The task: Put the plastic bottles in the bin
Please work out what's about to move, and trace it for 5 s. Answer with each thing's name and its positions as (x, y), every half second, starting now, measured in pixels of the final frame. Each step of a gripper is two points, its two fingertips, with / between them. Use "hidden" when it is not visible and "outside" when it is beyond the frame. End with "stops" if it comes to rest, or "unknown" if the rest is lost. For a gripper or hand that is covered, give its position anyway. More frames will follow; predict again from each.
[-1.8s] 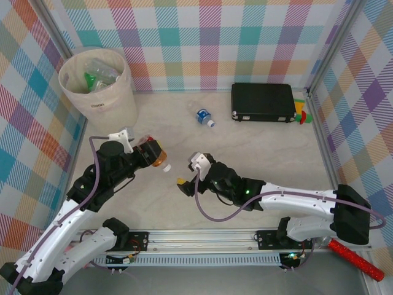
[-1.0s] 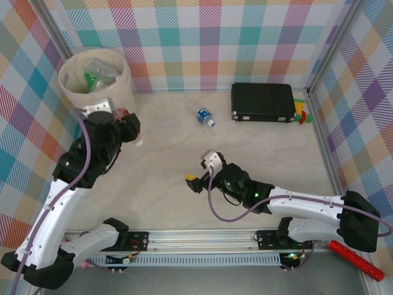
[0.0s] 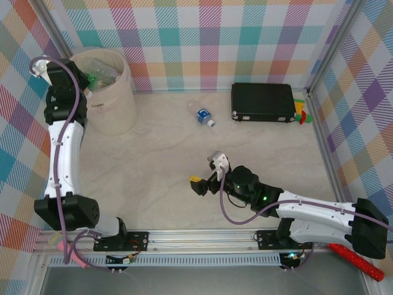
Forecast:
robot's left gripper: (60, 83)/(70, 72) (60, 61)/(69, 51) (58, 74)/(74, 60) (65, 82)/(83, 64) (104, 105)/(124, 89) (136, 136)/(160, 131) (145, 164)/(169, 163) (140, 167)/(163, 164) stops
robot's right gripper: (191, 176)/(207, 160) (189, 179)/(205, 162) (188, 181)/(203, 164) (188, 181)/(204, 164) (197, 157)/(218, 147) (211, 136)/(233, 133) (205, 133)/(225, 131) (200, 121)/(218, 120) (199, 119)/(214, 118) (198, 123)/(209, 123) (198, 126)/(206, 126)

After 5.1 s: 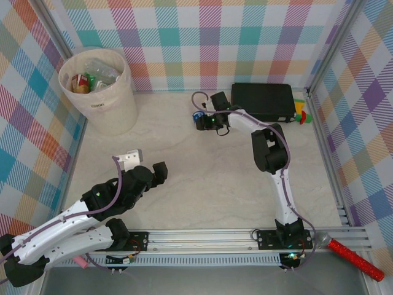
clear bottle with blue label: (197, 114) (197, 115) (197, 116) (187, 129) (181, 145) (178, 157) (177, 159) (156, 142) (121, 110) (87, 84) (80, 68)
robot's left gripper: (137, 168)/(161, 164) (136, 169)/(160, 165) (132, 170)/(155, 164) (143, 168)/(165, 162) (158, 155)/(176, 147) (164, 150)/(176, 143) (167, 150)/(176, 146) (146, 136)/(157, 131) (102, 93)/(116, 87) (65, 83)/(75, 72) (52, 63)/(61, 50)
robot's right gripper: (198, 127)/(205, 126) (198, 129)/(205, 129) (200, 134)/(205, 133) (191, 139)/(195, 138) (190, 164)/(194, 161) (186, 176)/(189, 172) (185, 178)/(192, 170) (188, 176)/(203, 160) (190, 173)/(206, 157) (189, 174)/(204, 158) (190, 177)/(204, 160)

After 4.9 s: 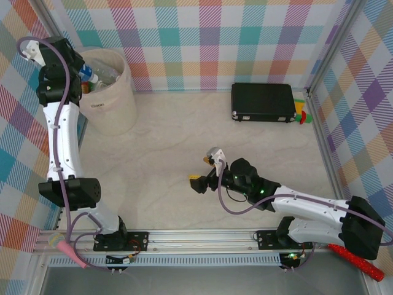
clear bottle with blue label: (81, 69) (77, 63) hidden hidden hidden hidden (80, 84) stops
robot's left gripper: (56, 67)/(65, 54) (53, 57)/(63, 46) (67, 73)/(79, 63) (63, 76)/(80, 63) (62, 78)/(80, 62) (99, 102)/(121, 88) (132, 144)/(157, 139) (115, 157)/(139, 150) (105, 159)/(126, 151) (109, 153)/(129, 144) (124, 148)/(145, 145)
robot's right gripper: (189, 176)/(203, 160) (191, 176)/(204, 159) (190, 178)/(203, 161) (189, 178)/(202, 162) (191, 177)/(205, 161) (203, 156)/(224, 145) (227, 142)/(252, 138) (253, 152)/(276, 150) (268, 145)/(291, 148) (265, 146)/(286, 148) (260, 138)/(281, 138)

